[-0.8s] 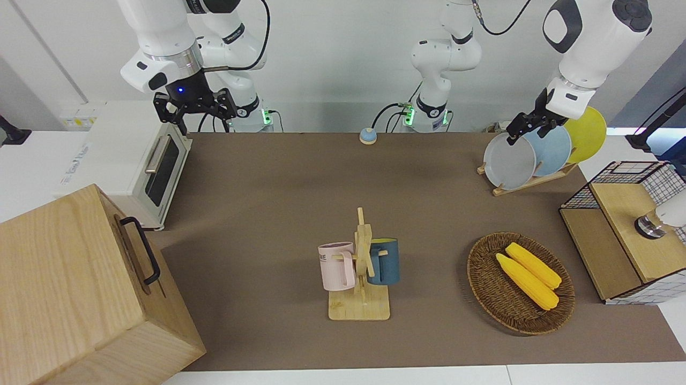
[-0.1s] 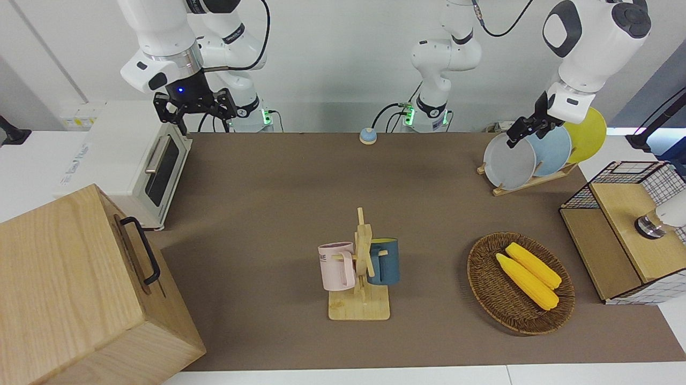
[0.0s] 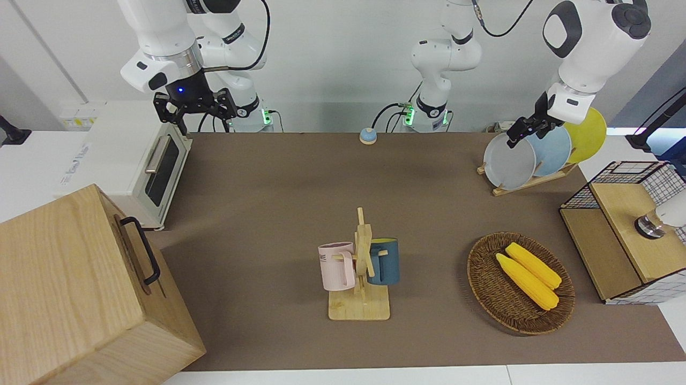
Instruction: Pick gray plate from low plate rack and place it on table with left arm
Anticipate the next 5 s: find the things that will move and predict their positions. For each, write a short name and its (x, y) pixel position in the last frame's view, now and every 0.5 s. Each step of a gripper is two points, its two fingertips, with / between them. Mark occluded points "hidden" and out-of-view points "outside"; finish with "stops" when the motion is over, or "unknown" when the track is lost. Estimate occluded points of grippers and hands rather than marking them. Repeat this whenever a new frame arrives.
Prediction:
gray plate: (509, 161) (509, 161) (509, 161) (510, 161) (510, 161) (513, 160) (513, 155) (493, 158) (470, 173) (454, 179) (443, 184)
robot's left gripper: (511, 145)/(538, 136) (511, 146)/(539, 137) (516, 142)/(545, 133) (506, 146)/(533, 139) (518, 145)/(523, 144) (524, 144)/(527, 143) (530, 134)/(534, 133) (504, 140)/(507, 139) (484, 159)/(487, 158) (465, 165)/(468, 164) (452, 166)/(459, 164)

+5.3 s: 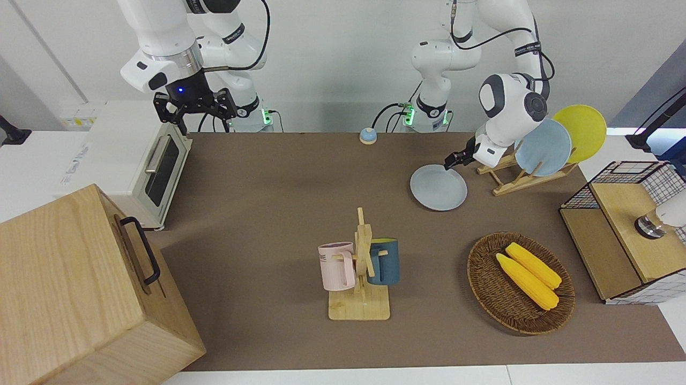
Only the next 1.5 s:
robot's left gripper: (447, 167)/(463, 163) (465, 169)/(488, 163) (494, 156)/(517, 149) (515, 127)/(543, 122)

